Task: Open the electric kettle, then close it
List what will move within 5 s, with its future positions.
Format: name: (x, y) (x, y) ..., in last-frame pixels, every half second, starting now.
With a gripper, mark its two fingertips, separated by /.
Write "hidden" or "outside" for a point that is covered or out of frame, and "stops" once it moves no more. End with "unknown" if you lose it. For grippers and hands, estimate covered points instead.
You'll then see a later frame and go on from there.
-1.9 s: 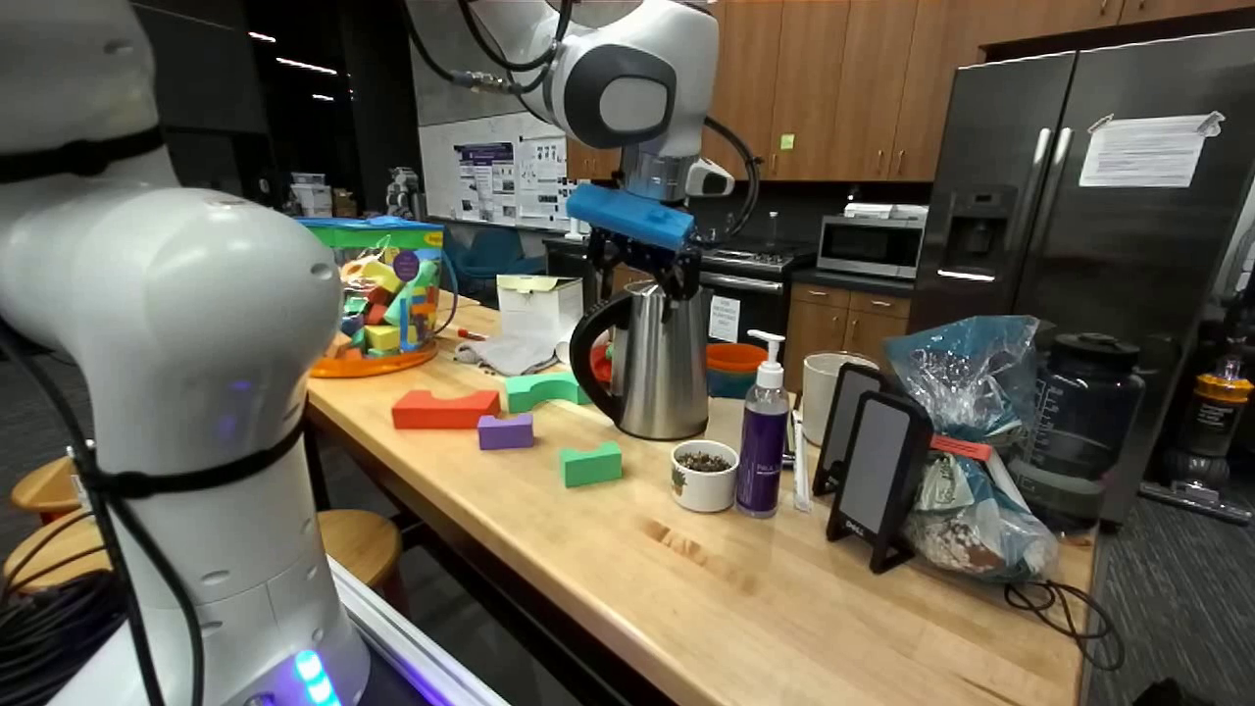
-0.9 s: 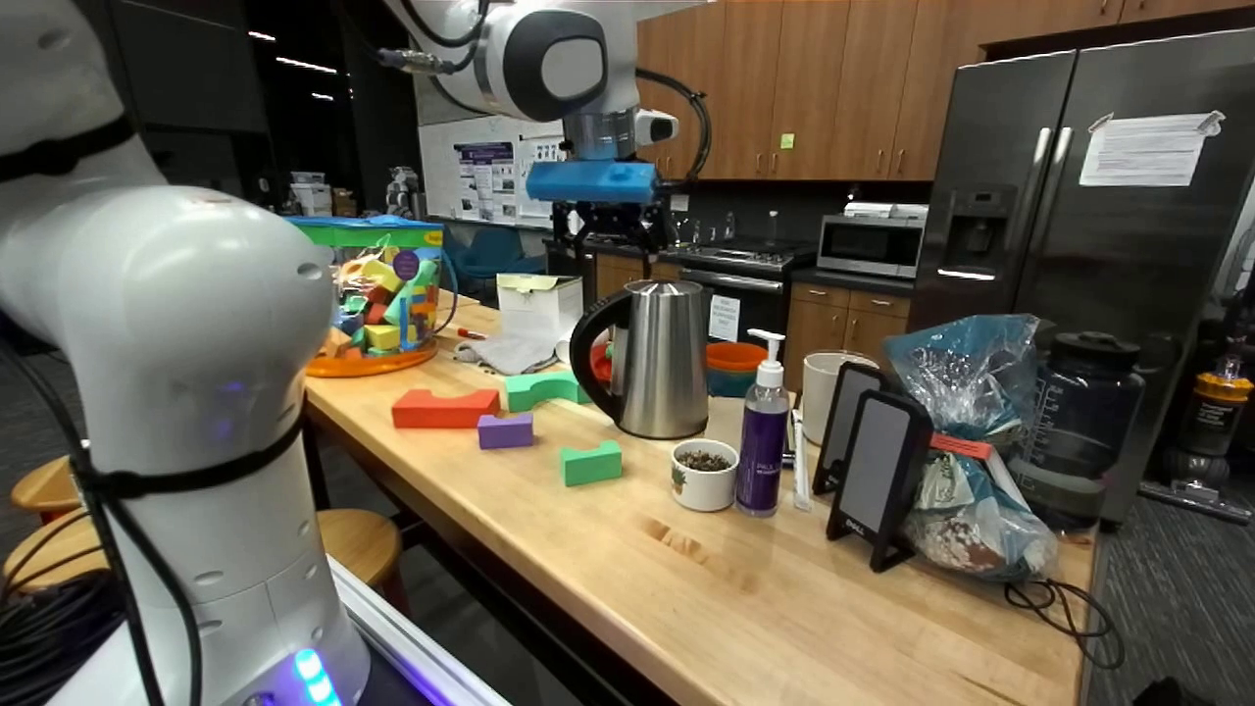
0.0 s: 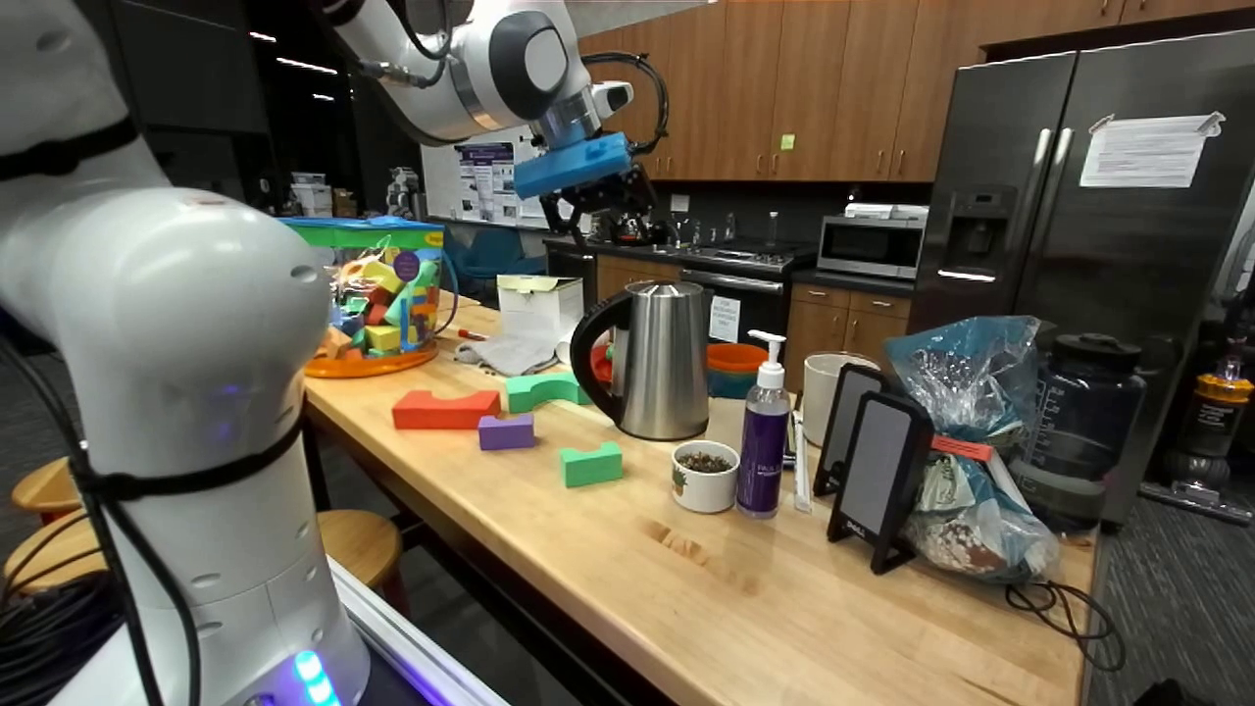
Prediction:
gripper: (646, 240)/(590, 254) (690, 259)/(635, 272) (716, 262)/(659, 276) (726, 265)/(669, 280) (726, 266)/(669, 281) (721, 265)/(664, 280) (716, 264)/(660, 280) stops

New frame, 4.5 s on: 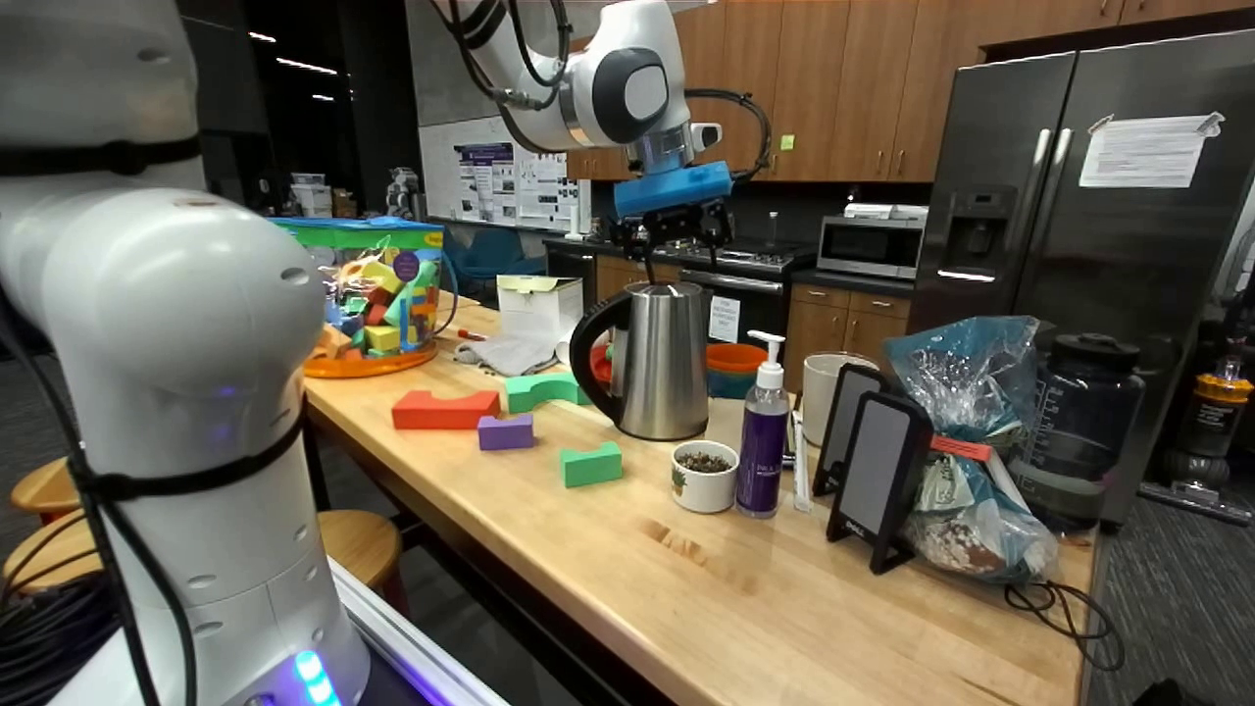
gripper: (713, 272)/(655, 283) (713, 273)/(656, 283) (711, 278)/(655, 284) (711, 281)/(654, 285) (709, 279)/(652, 283) (686, 274)/(629, 283) (676, 273)/(619, 284) (681, 253)/(627, 272) (683, 230)/(633, 259) (669, 221)/(620, 254) (627, 234)/(574, 261)

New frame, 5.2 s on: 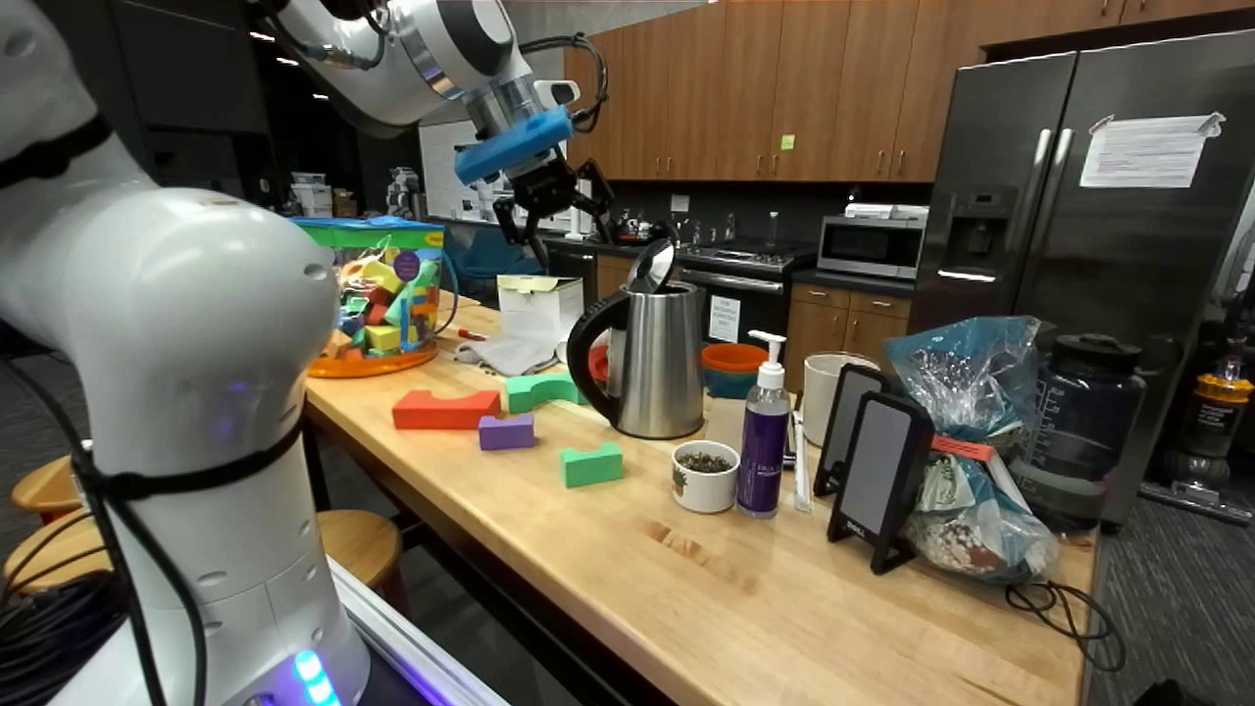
gripper: (606, 244)/(550, 266) (605, 271)/(545, 284) (609, 300)/(551, 308) (613, 299)/(556, 309) (620, 282)/(565, 297) (609, 307)/(552, 322) (586, 312)/(528, 328) stops

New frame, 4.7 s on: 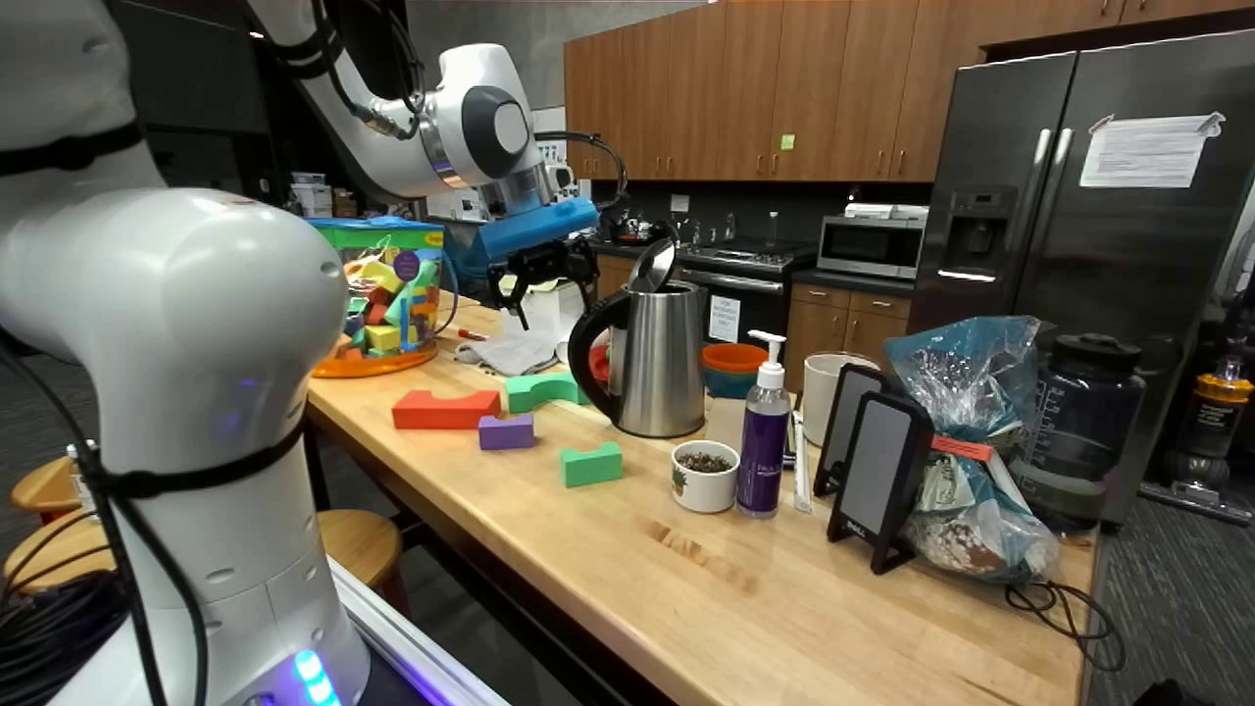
gripper: (585, 310)/(530, 328) (588, 309)/(532, 325) (593, 309)/(537, 324) (592, 307)/(537, 323) (594, 276)/(539, 297) (633, 247)/(573, 262) (679, 250)/(622, 254) (709, 237)/(663, 231) (720, 235)/(678, 226) (719, 235)/(678, 226) (701, 221)/(660, 215)

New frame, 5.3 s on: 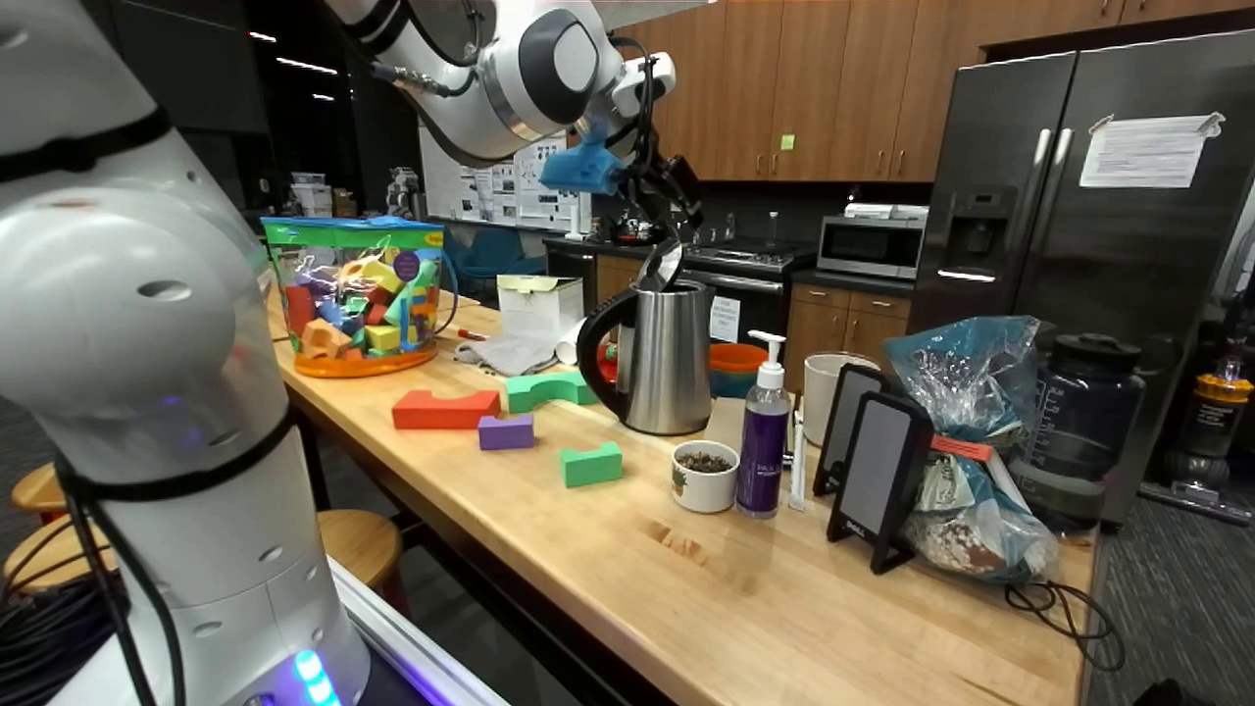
gripper: (698, 224)/(657, 219) (700, 236)/(659, 231) (704, 249)/(664, 242) (714, 251)/(674, 244) (717, 263)/(677, 255) (723, 270)/(681, 266) (730, 279)/(687, 277) (735, 281)/(693, 279) (739, 269)/(696, 267) (720, 235)/(673, 235) (701, 272)/(640, 272)

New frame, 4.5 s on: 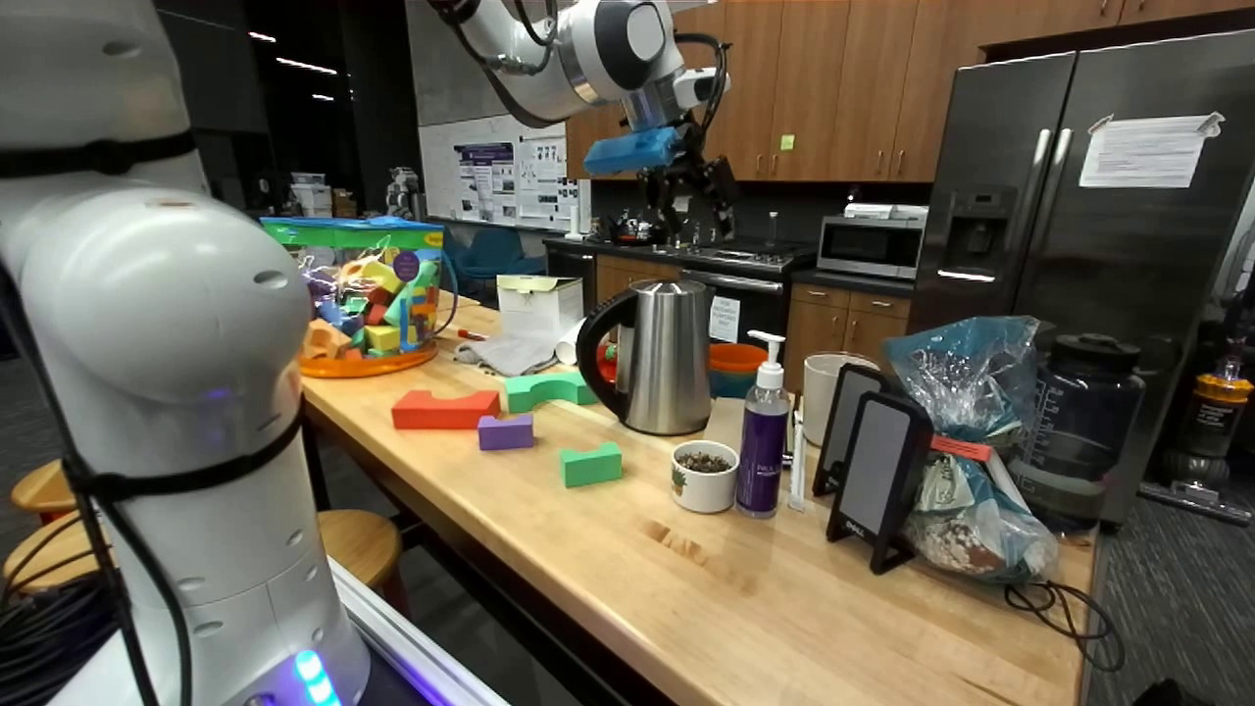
gripper: (723, 234)/(677, 234) (702, 268)/(641, 269) (690, 337)/(620, 335) (685, 376)/(615, 376) (686, 377)/(616, 377) (685, 377)/(616, 377) (681, 353)/(614, 361) (666, 317)/(602, 332) (655, 298)/(592, 316) stops

